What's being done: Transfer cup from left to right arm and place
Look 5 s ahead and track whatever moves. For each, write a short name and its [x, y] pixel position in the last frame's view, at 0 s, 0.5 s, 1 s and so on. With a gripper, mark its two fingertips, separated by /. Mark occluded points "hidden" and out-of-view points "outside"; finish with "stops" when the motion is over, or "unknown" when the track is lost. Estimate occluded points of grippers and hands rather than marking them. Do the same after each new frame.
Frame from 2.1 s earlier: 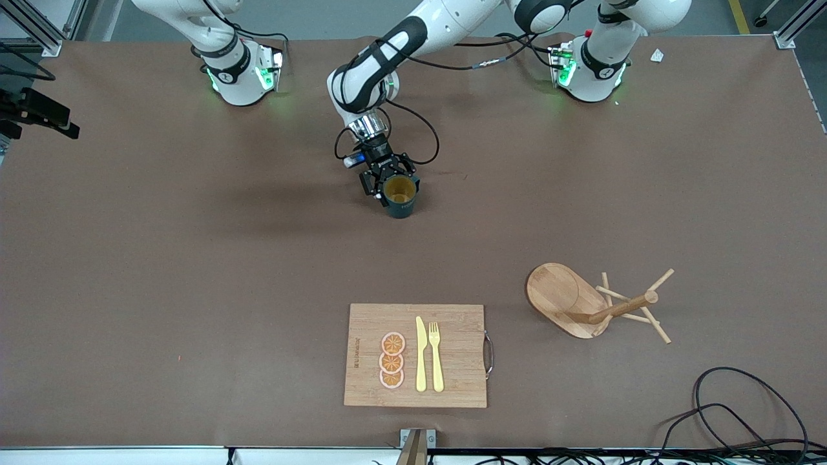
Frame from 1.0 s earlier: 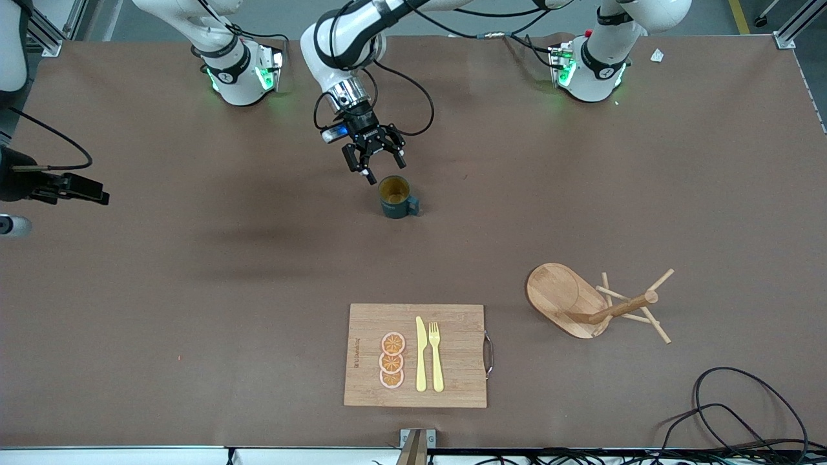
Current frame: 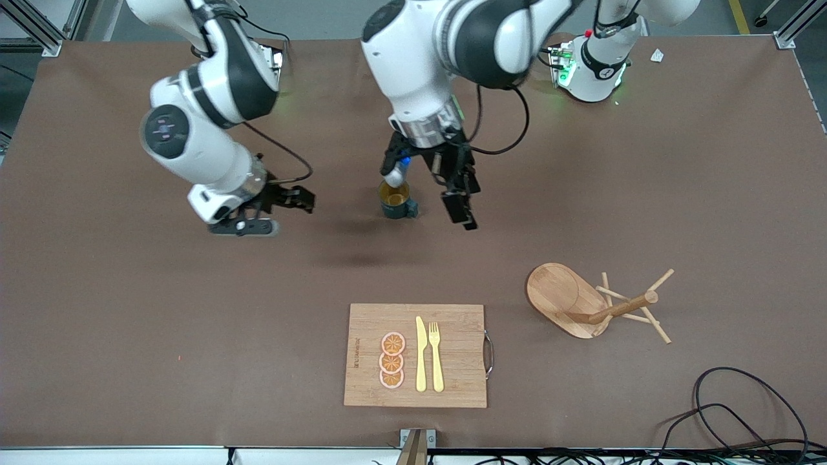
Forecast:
dark teal cup: [397, 198] [397, 198] [397, 198] [397, 198] [397, 198] [397, 198] [395, 199] [393, 203] [393, 208] [372, 208] [330, 208]
robot's left gripper: [474, 193]/[472, 227] [542, 210]/[575, 246] [627, 228]/[676, 261] [682, 223]/[739, 235] [705, 223]/[761, 228] [706, 187]/[765, 191] [700, 179]/[758, 182] [690, 180]/[745, 184] [708, 184]/[763, 186] [704, 195]/[760, 198] [702, 195]/[758, 198]
robot's right gripper: [270, 210]/[308, 209] [334, 181]/[368, 190] [358, 161]/[384, 183] [377, 157]/[392, 184] [383, 163]/[391, 192] [386, 166]/[388, 196] [390, 178]/[391, 188] [391, 183]/[391, 185] [382, 192]/[383, 194] [358, 200]/[360, 200] [314, 207]/[316, 206]

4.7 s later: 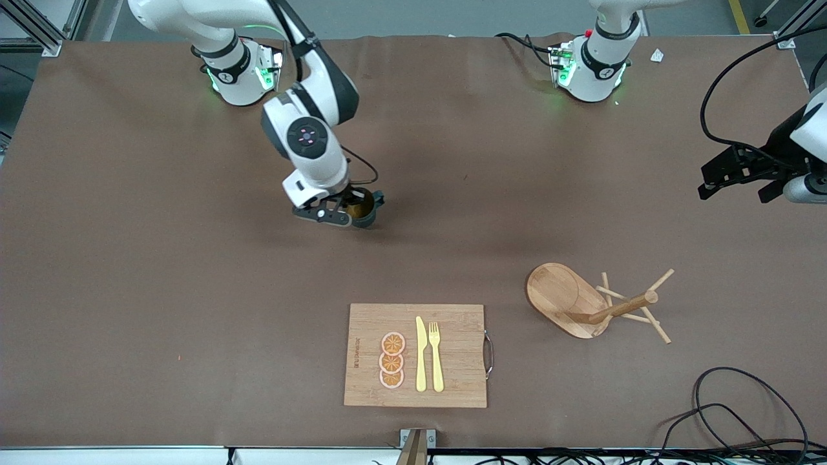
dark teal cup: [362, 208] [316, 208] [264, 216] [218, 225] [193, 236] [186, 248] stops
robot's right gripper: [343, 203]/[345, 203] [298, 210]/[300, 209] [249, 224]/[250, 222] [201, 238]/[202, 236] [191, 243]/[190, 241] [184, 256]/[183, 255] [189, 257]/[188, 256] [191, 260]/[183, 250] [190, 266]/[175, 238] [180, 269]/[177, 235] [167, 266]/[175, 229]

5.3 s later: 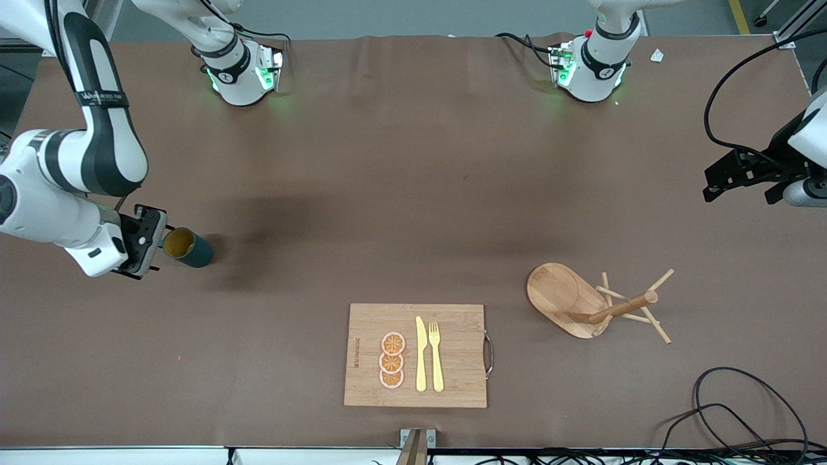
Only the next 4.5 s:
robot's right gripper: [154, 267]/[168, 230] [127, 258]/[154, 225] [111, 248]/[147, 225] [86, 226]/[127, 213] [79, 196]/[125, 194] [66, 177]/[116, 177] [56, 155]/[107, 158] [45, 139]/[94, 144] stops

